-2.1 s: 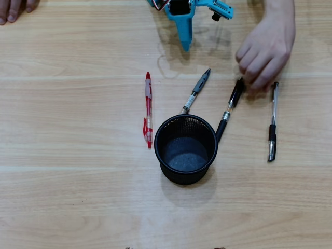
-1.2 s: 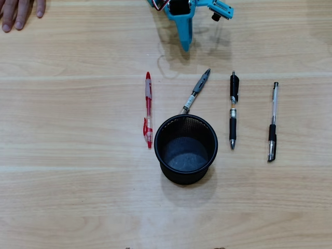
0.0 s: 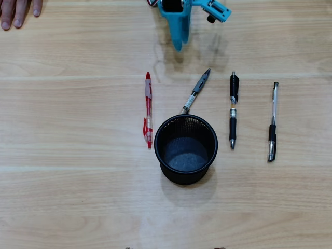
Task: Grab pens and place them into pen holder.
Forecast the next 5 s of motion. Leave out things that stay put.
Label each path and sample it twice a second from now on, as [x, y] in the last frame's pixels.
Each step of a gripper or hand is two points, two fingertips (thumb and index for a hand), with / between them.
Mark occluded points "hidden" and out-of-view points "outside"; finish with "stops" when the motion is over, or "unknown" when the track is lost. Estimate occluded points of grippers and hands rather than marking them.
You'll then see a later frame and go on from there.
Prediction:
red pen: [148, 110] [148, 110] [148, 110] [147, 110] [160, 115] [182, 124] [200, 132] [198, 139] [196, 146] [195, 150] [195, 150]
gripper: [184, 45]/[181, 49] [167, 71]/[154, 84] [160, 82]/[142, 89] [158, 97]/[141, 103] [139, 86]/[137, 87] [119, 96]/[115, 96] [203, 138]/[199, 139] [206, 147]/[200, 148] [211, 131]/[205, 132] [193, 53]/[188, 55] [215, 78]/[207, 78]

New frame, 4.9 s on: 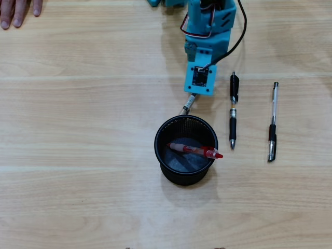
red pen: [195, 150] [195, 150] [190, 158] stops
grey grip pen: [191, 101] [189, 101] [183, 101] [179, 102] [179, 102] [179, 102] [175, 97] [176, 99] [197, 118] [208, 145] [180, 172]
black mesh pen holder: [186, 150] [186, 150] [183, 154] [181, 157] stops
gripper: [210, 67]/[201, 67] [216, 99]/[208, 100] [207, 101]/[199, 102] [196, 96]/[187, 97] [189, 87]/[181, 86] [192, 97]/[184, 95] [189, 100]/[185, 99] [164, 69]/[161, 68] [180, 105]/[176, 105] [204, 145]/[201, 145] [192, 159]/[181, 161]

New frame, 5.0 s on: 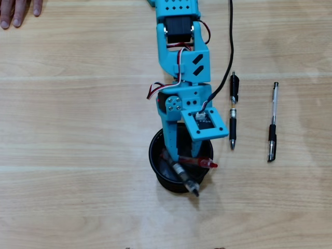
grey grip pen: [180, 172] [187, 164] [187, 164] [187, 164] [187, 164] [187, 164] [187, 164] [187, 164] [183, 169] stops
black retractable pen: [233, 110] [233, 110] [233, 110] [233, 110] [234, 111] [230, 86] [190, 134] [187, 144] [196, 153] stops
hand on the left: [0, 11]/[5, 29] [0, 11]/[5, 29] [0, 11]/[5, 29] [0, 10]/[4, 27] [0, 11]/[5, 29] [0, 11]/[5, 29] [0, 11]/[5, 28] [0, 13]/[0, 26] stops
gripper: [192, 159]/[181, 161] [192, 114]/[182, 117] [242, 73]/[233, 81] [244, 88]/[228, 97] [245, 111]/[234, 117] [234, 89]/[230, 90] [206, 134]/[201, 134] [189, 149]/[184, 150] [198, 141]/[186, 141] [285, 95]/[280, 99] [293, 96]/[287, 99]

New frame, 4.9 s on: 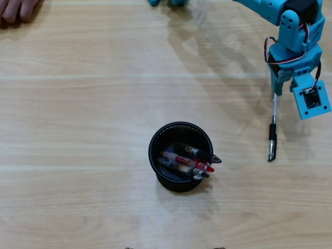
clear capped pen with black grip: [273, 122] [272, 122] [268, 122] [267, 122] [269, 122] [278, 121] [243, 137] [209, 153] [175, 170] stops
gripper: [294, 93]/[288, 96] [293, 109]/[287, 112] [287, 111]/[278, 116] [283, 110]/[273, 114] [265, 113]/[260, 116] [278, 115]/[275, 117] [209, 105]/[205, 106] [181, 149]/[177, 149] [182, 152]/[173, 152] [212, 87]/[210, 88] [185, 55]/[186, 58]

